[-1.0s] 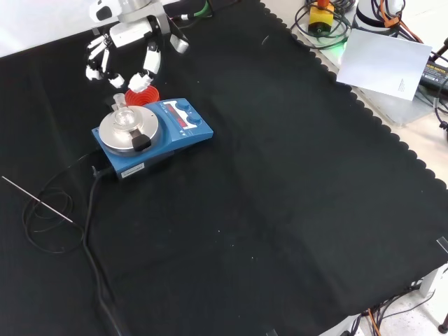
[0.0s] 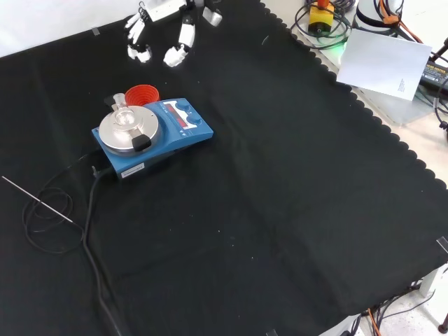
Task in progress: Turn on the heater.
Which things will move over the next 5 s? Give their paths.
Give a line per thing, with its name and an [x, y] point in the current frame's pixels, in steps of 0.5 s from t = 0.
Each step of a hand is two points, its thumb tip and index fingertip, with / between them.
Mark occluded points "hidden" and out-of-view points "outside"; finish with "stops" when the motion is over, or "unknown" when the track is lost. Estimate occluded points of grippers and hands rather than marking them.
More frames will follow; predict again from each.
white five-fingered robot hand: [169, 61]/[145, 57] [181, 60]/[157, 60] [203, 62]/[169, 65] [218, 66]/[179, 74] [223, 71]/[187, 84] [227, 75]/[194, 94] [227, 80]/[195, 100] [227, 85]/[196, 107] [226, 87]/[195, 110] [225, 90]/[195, 112] [225, 91]/[195, 113]

